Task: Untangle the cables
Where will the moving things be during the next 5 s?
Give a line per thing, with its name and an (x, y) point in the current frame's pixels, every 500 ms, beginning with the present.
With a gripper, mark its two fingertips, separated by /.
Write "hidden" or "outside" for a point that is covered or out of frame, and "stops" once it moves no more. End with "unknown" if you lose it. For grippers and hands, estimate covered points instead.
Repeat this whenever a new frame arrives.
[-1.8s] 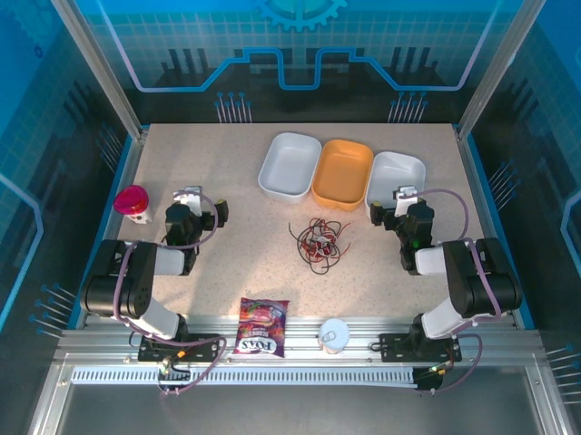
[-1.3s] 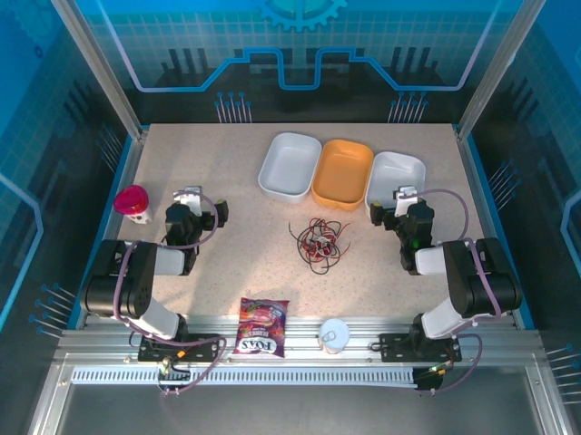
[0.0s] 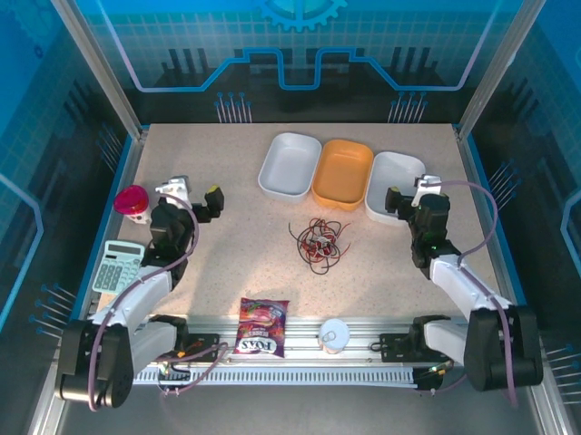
black cable: (320, 237) (320, 237) (320, 237) (320, 237) (319, 238) (314, 239) (301, 239) (301, 242) (302, 245) (302, 246) (308, 239)
black cable: (314, 242) (314, 242) (314, 242) (314, 242) (314, 243) (307, 242) (291, 241) stops
black cable: (320, 253) (320, 253) (320, 253) (320, 253) (319, 253) (314, 254) (304, 252) (297, 256) (294, 260) (294, 259) (296, 255)
bundle of red and white cables: (321, 243) (321, 243) (321, 243) (321, 243) (321, 244) (315, 246) (303, 247) (300, 252) (300, 255) (300, 255) (301, 247)
robot's left gripper: (183, 188)/(215, 186) (251, 215)/(279, 219) (285, 233)/(305, 236) (297, 237)/(307, 239) (301, 239)/(302, 239) (287, 229)/(288, 229) (255, 224)/(256, 224) (268, 229)/(269, 229) stops
robot's right gripper: (396, 189)/(429, 193) (366, 215)/(400, 218) (350, 233)/(369, 236) (343, 241)/(357, 244) (339, 245)/(349, 248) (349, 247)/(350, 247) (341, 240)/(342, 240) (323, 236)/(337, 237) (303, 243)/(312, 242) (309, 251)/(309, 251) (313, 229)/(314, 229)

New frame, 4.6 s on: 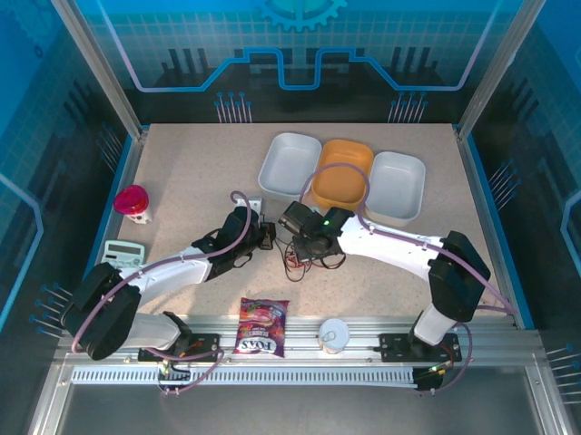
black cable: (302, 247) (310, 237) (311, 226) (316, 217) (323, 204) (336, 194) (345, 187) (364, 182) (383, 177) (405, 169) (413, 175)
black cable: (290, 247) (290, 243) (294, 239) stops
bundle of red and white cables: (300, 255) (301, 245) stops
robot's right gripper: (310, 250)/(311, 249) (314, 226)/(314, 226) (322, 208)/(323, 208) (328, 197)/(328, 197) (343, 182)/(344, 182) (357, 165)/(358, 165) (365, 152)/(366, 152) (390, 129)/(391, 129) (410, 123)/(411, 123) (421, 111)/(422, 111) (429, 129)/(430, 129)

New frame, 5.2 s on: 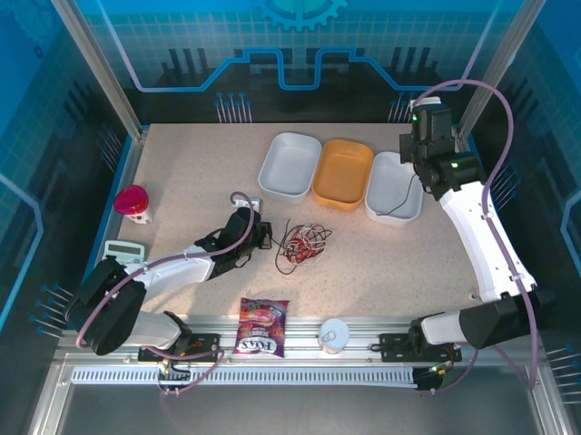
black cable: (409, 184) (403, 188) (395, 190) stops
black cable: (296, 239) (296, 239) (296, 239) (296, 239) (296, 239) (296, 239) (295, 237) (294, 235) (294, 233) (294, 230) (296, 225)
robot's left gripper: (266, 226)/(267, 226) (267, 227)/(268, 227) (267, 227)/(268, 227) (266, 228)/(267, 228) (266, 227)/(267, 227) (267, 227)/(268, 227) (272, 227)/(272, 227) (275, 215)/(275, 215) (280, 218)/(280, 217) (274, 217)/(280, 215) (253, 216)/(272, 206)
robot's right gripper: (422, 137)/(422, 137) (410, 158)/(410, 158) (392, 180)/(392, 180) (396, 191)/(396, 191) (389, 197)/(401, 199) (382, 188)/(400, 191) (315, 224)/(327, 223) (279, 242)/(289, 237) (281, 239)/(290, 234) (287, 235)/(287, 235) (291, 223)/(292, 223)

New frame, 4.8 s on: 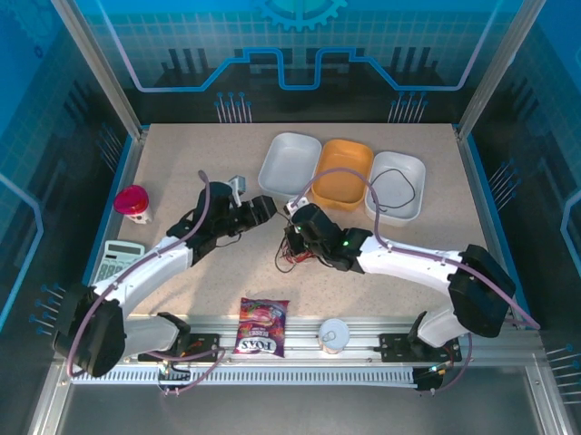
black cable: (294, 228) (298, 219) (301, 210) (304, 199) (307, 188) (310, 175) (321, 156) (363, 140) (385, 143) (391, 158) (397, 174)
robot's left gripper: (260, 213)/(275, 206) (248, 227)/(271, 216) (247, 227)/(271, 216) (254, 223)/(277, 215) (256, 223)/(279, 217) (260, 223)/(283, 217) (256, 220)/(280, 215) (254, 221)/(278, 215) stops
robot's right gripper: (290, 229)/(291, 228) (296, 217)/(297, 217) (301, 198)/(302, 197) (300, 180)/(301, 180) (301, 166)/(301, 166) (308, 147)/(309, 146) (322, 117)/(323, 117) (367, 96)/(367, 96) (416, 107)/(417, 107) (414, 131)/(415, 131) (409, 137)/(410, 138)

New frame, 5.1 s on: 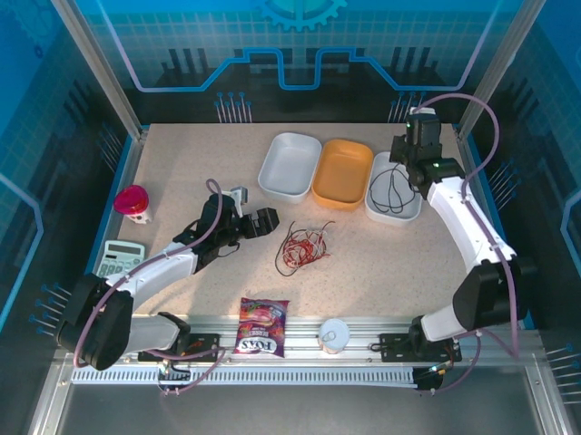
black cable: (398, 177) (393, 182) (389, 187) stops
black cable: (289, 252) (289, 252) (289, 252) (289, 252) (289, 252) (289, 252) (289, 252) (289, 252) (289, 253) (288, 250) (286, 239)
robot's left gripper: (251, 221)/(276, 216) (251, 222)/(276, 216) (250, 222)/(275, 216) (250, 222)/(275, 216) (249, 224)/(274, 219) (264, 217)/(291, 219) (270, 222)/(290, 225) (285, 217)/(298, 219) (286, 221)/(296, 222) (286, 221)/(286, 221) (280, 197)/(281, 197)
robot's right gripper: (408, 142)/(409, 142) (401, 167)/(401, 167) (391, 182)/(392, 182) (387, 188)/(395, 189) (388, 181)/(400, 184) (376, 188)/(405, 197) (348, 216)/(379, 223) (350, 215)/(382, 223) (354, 216)/(386, 224) (352, 215)/(384, 224) (322, 217)/(350, 218)

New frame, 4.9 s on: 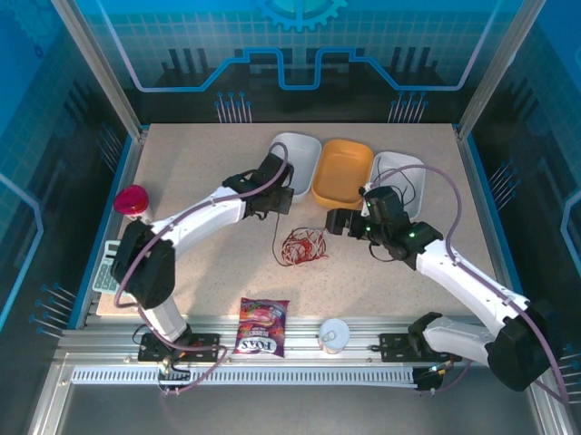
black cable: (285, 241) (288, 230) (291, 223) (297, 217) (303, 212) (311, 199) (323, 176) (361, 152) (381, 148) (391, 148) (380, 154)
robot's left gripper: (280, 199)/(281, 199) (287, 193)/(288, 193) (294, 186)/(294, 186) (296, 181)/(297, 181) (275, 178)/(298, 186) (232, 178)/(262, 182) (230, 181)/(262, 184) (241, 193)/(271, 196) (249, 200)/(277, 204) (251, 206)/(278, 209) (252, 207)/(279, 210)
robot's right gripper: (331, 218)/(360, 222) (292, 230)/(312, 223) (279, 230)/(291, 225) (290, 212)/(290, 212) (304, 198)/(304, 198) (325, 161)/(326, 160) (351, 120)/(352, 120) (382, 82)/(383, 82) (411, 74)/(411, 74) (400, 79)/(401, 79) (395, 84)/(396, 84)

